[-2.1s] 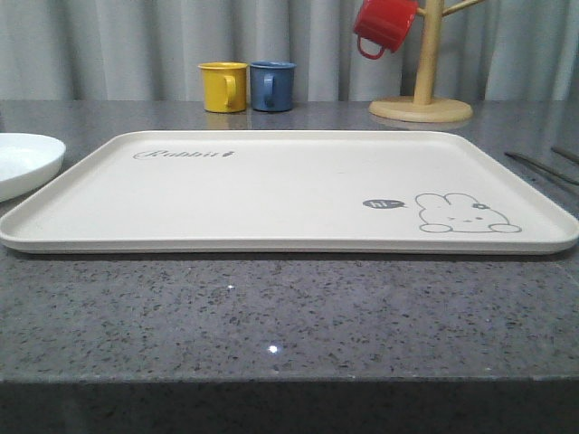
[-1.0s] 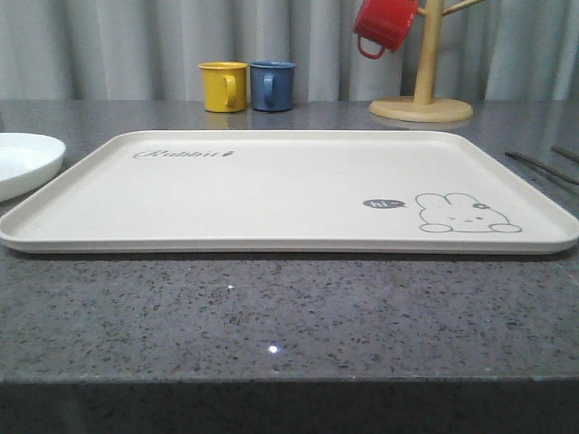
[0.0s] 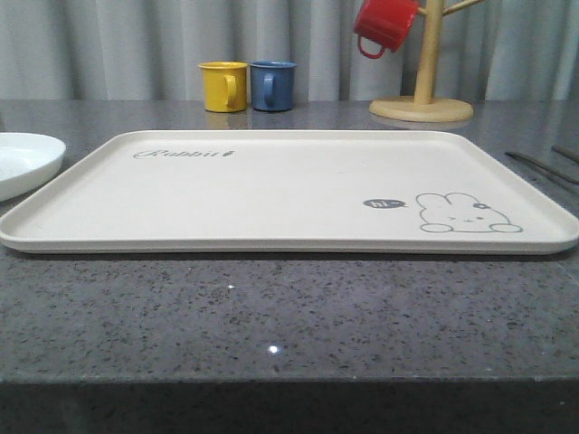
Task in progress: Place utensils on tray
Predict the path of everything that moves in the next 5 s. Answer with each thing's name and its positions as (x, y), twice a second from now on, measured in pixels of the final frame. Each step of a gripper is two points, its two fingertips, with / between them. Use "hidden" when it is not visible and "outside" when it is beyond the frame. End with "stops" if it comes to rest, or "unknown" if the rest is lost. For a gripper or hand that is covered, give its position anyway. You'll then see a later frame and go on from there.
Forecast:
white plate: (24, 165) (24, 165) (24, 165) (24, 165) (24, 165) (24, 165) (31, 165) (86, 157) (141, 149) (177, 151) (181, 168)
robot's left gripper: outside outside outside outside outside outside outside outside (76, 58)/(77, 58) (111, 138)/(112, 138) (82, 113)/(111, 111)

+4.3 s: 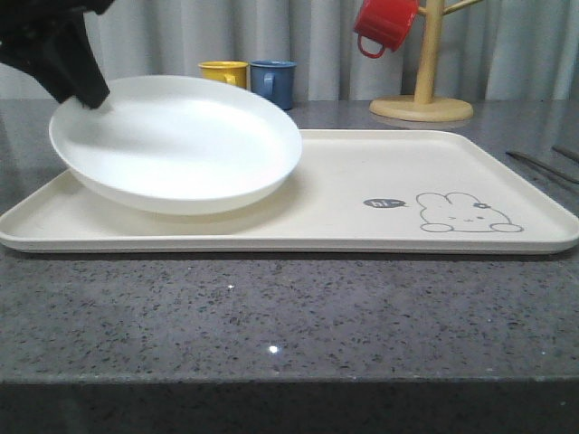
white plate: (175, 145) (179, 162) (183, 179) (185, 186) stops
metal fork: (546, 168) (546, 168) (546, 168) (546, 168) (546, 168) (546, 168) (546, 168) (546, 168) (530, 124) (469, 118) (375, 170)
robot's left gripper: (103, 92)/(104, 92) (100, 155)/(119, 154) (82, 13)/(110, 13) outside outside stops
robot's right gripper: outside outside outside outside outside outside (560, 168)/outside (571, 181)/outside outside (455, 93)/(463, 93) (373, 151)/(381, 152)

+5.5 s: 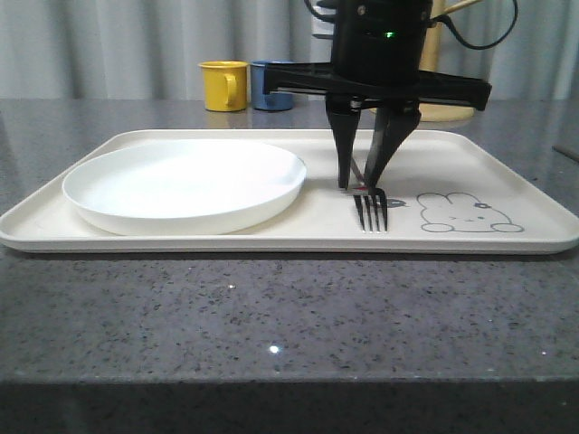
pair of metal chopsticks: (567, 155) (567, 155) (567, 155) (567, 155) (567, 155) (564, 153) (512, 166) (444, 184) (417, 191) stops
robot's right gripper: (356, 172)/(380, 174) (428, 92)/(459, 89) outside outside outside outside (530, 135)/(548, 137) (423, 169)/(441, 174) (418, 166)/(451, 177) outside outside

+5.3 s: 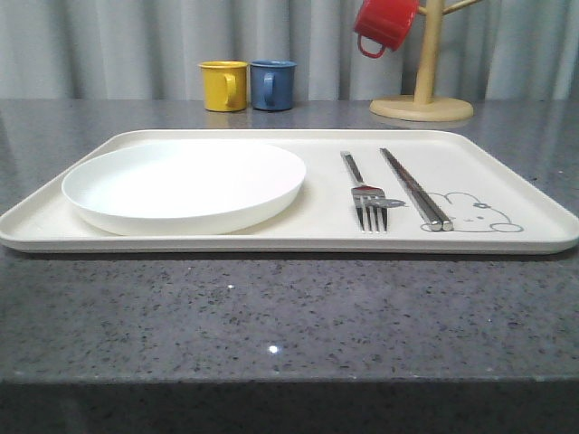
metal spoon: hidden hidden hidden (521, 145) (490, 178) (478, 192) stops
robot's right gripper: outside outside outside (485, 149)/(494, 151) (474, 176)/(497, 181) outside outside outside outside outside outside

